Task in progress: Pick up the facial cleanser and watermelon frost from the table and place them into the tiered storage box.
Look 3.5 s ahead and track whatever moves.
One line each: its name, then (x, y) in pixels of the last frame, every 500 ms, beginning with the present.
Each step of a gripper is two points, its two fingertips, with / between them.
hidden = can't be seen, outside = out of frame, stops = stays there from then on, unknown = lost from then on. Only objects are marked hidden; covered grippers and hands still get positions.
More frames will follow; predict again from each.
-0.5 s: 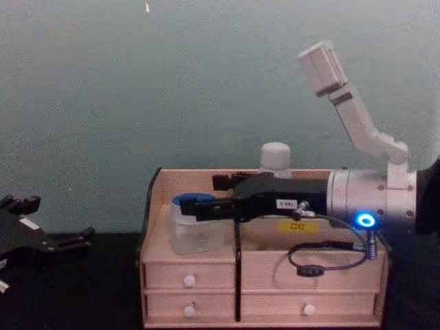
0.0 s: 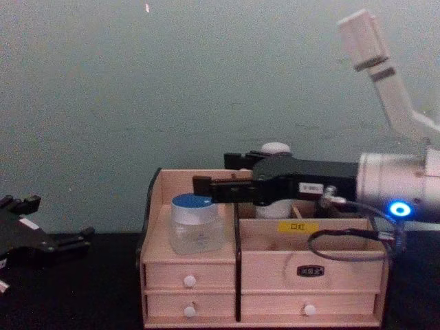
robot's right gripper: (197, 185)/(227, 161) (254, 209)/(278, 175) (360, 227)/(387, 196) outside (433, 241)/outside (423, 252)/outside stops

